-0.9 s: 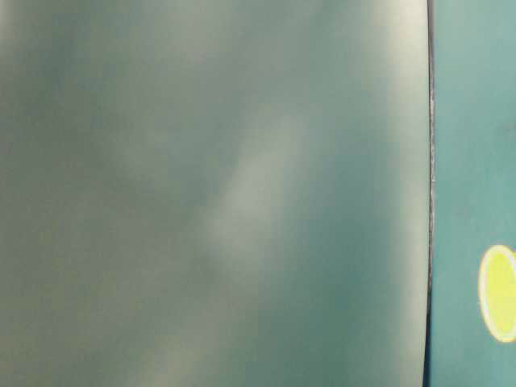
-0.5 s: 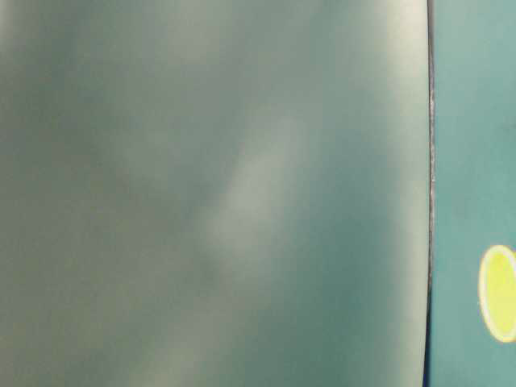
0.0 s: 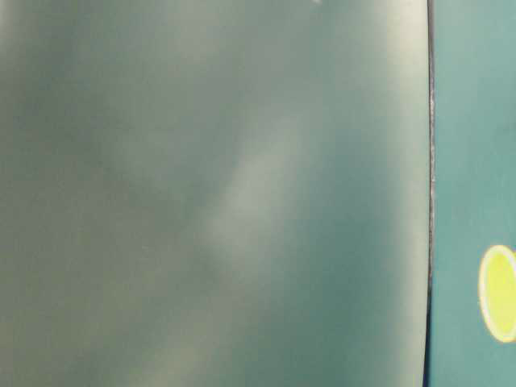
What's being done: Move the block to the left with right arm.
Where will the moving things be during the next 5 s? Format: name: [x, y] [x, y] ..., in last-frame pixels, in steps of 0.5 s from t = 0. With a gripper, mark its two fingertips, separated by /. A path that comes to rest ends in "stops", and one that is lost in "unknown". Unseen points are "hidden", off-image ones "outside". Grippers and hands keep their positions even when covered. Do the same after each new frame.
orange block: hidden hidden hidden hidden [436, 170] [348, 204] hidden hidden hidden hidden hidden
black robot gripper: outside [503, 81]/[476, 94] [514, 80]/[514, 92] [508, 66]/[506, 80] [442, 166]/[426, 172] [354, 207]/[347, 212] outside outside outside outside outside

